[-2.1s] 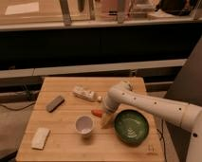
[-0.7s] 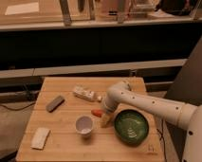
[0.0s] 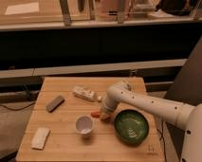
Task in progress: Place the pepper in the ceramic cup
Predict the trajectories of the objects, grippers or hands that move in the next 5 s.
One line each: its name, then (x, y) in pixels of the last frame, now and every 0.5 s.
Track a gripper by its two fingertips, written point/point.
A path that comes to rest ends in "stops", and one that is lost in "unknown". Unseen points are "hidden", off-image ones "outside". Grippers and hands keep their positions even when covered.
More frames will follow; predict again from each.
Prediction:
red pepper: (101, 116) (101, 116) (101, 116) (100, 115) (100, 115) (100, 114) (100, 114) (98, 116) (96, 117) (95, 119) (93, 120)
white ceramic cup: (84, 126) (84, 126) (84, 126) (85, 126) (85, 126) (85, 126) (85, 126) (84, 128) (84, 130) (83, 132) (83, 134)
robot's right gripper: (100, 118)/(100, 113) (100, 116)/(100, 115) (100, 116)/(100, 115) (100, 116)/(100, 115) (100, 114)/(100, 113) (100, 114)/(100, 113) (99, 113)/(99, 112) (98, 114)/(98, 112) (97, 115)/(97, 113) (95, 117)/(95, 116) (93, 119)/(93, 118)

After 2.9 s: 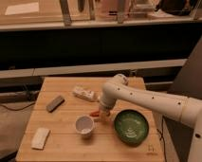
red pepper: (100, 114) (98, 115) (97, 117) (95, 118) (93, 120) (92, 121) (90, 123) (89, 125) (87, 126) (85, 128) (84, 129)
white ceramic cup: (85, 126) (84, 128) (84, 130) (83, 131) (83, 133) (82, 135) (82, 137) (81, 139) (81, 141) (80, 143) (80, 145)
robot's right gripper: (100, 113)/(99, 112) (99, 114)/(99, 112) (97, 114)/(97, 113) (96, 117)/(96, 115) (94, 119)/(93, 117) (92, 120)/(91, 119) (90, 122)/(90, 121) (89, 124)/(88, 122) (87, 125)/(86, 124) (85, 127)/(85, 126) (83, 129)/(83, 127)

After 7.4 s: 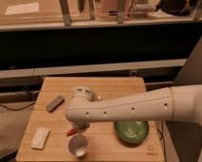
red pepper: (78, 130) (74, 128) (70, 127) (69, 126) (68, 125) (70, 127) (74, 131) (76, 136) (77, 138) stops
robot's right gripper: (77, 128)/(76, 127) (73, 126)/(73, 125) (70, 125)/(70, 123) (69, 124)/(69, 122) (69, 123)/(68, 122) (70, 125)/(70, 123) (75, 129)/(74, 127) (76, 133)/(76, 131) (77, 136)/(76, 134) stops

